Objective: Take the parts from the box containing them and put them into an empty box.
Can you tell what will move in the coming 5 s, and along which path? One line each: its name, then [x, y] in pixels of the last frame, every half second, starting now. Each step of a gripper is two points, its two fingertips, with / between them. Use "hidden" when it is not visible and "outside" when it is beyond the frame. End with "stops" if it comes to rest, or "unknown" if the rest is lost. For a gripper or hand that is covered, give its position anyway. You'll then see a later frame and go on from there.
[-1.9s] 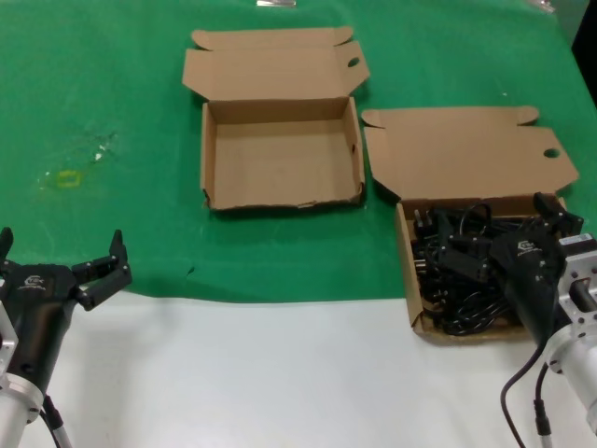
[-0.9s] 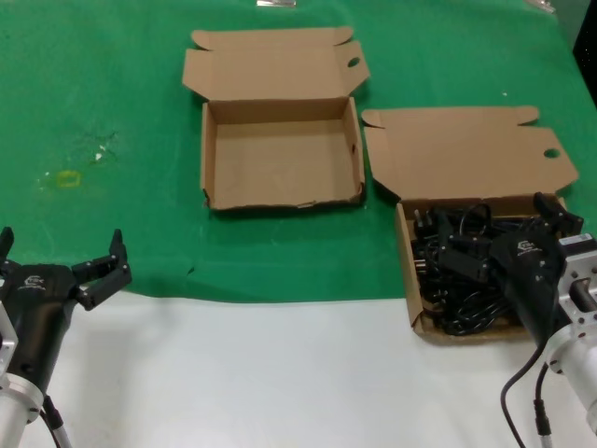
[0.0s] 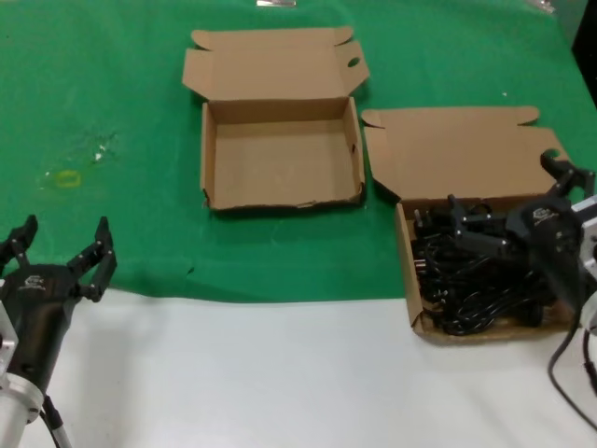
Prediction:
black bundled power cord: [481, 250] [481, 250] [481, 250] [481, 250] [481, 250] [481, 250] [481, 250] [481, 249] [482, 238] [481, 211] [454, 180]
robot's left gripper: [23, 230]/[100, 228] [47, 223]/[80, 222] [58, 222]/[70, 221] stops
robot's right gripper: [453, 202]/[541, 161] [448, 225]/[508, 150] [474, 282]/[498, 191] [500, 280]/[500, 191] [489, 273]/[482, 186] [495, 280]/[487, 202] [494, 277]/[488, 222] [493, 268]/[490, 240] [497, 249]/[496, 235] [496, 223]/[495, 209] [464, 190]/[465, 176]

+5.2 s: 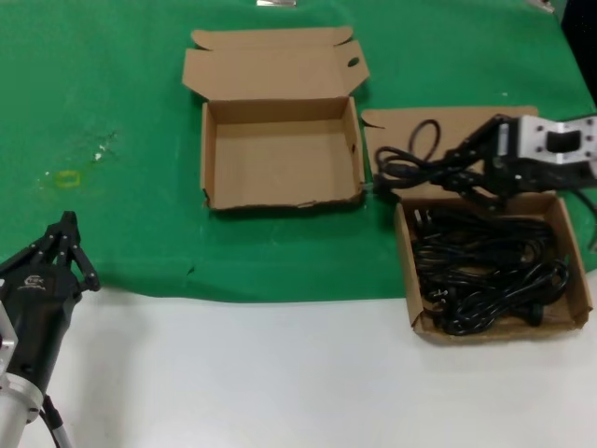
black bundled power cord: [436, 167] [375, 149] [326, 138] [301, 134] [292, 136] [286, 133] [292, 150] [297, 160] stops
robot's left gripper: [61, 221]/[67, 221] [61, 221]/[67, 221] [61, 221]/[67, 221] [61, 221]/[67, 221] [61, 221]/[67, 221] [61, 221]/[67, 221] [61, 221]/[67, 221] [61, 221]/[68, 221] [54, 222]/[73, 222] [39, 225]/[87, 224] [17, 232]/[104, 230]
robot's right gripper: [440, 181]/[440, 167] [379, 161]/[379, 148] [330, 147]/[329, 134] [286, 146]/[286, 133] [285, 148]/[284, 136] [287, 144]/[287, 131] [289, 149]/[288, 129] [293, 158]/[292, 119] [297, 173]/[296, 104] [294, 186]/[295, 106] [259, 232]/[280, 153]

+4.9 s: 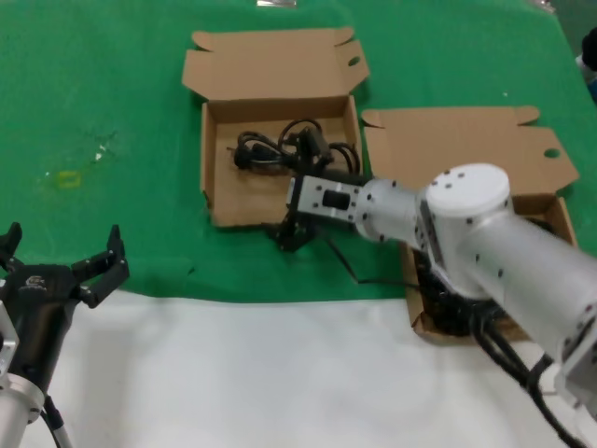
robot's left gripper: [20, 231]/[102, 229] [8, 236]/[110, 233] stops
robot's right gripper: [265, 224]/[281, 145] [250, 249]/[289, 177] [276, 248]/[336, 191] [342, 235]/[417, 197] [433, 222]/[522, 201] [445, 220]/[536, 201] stops

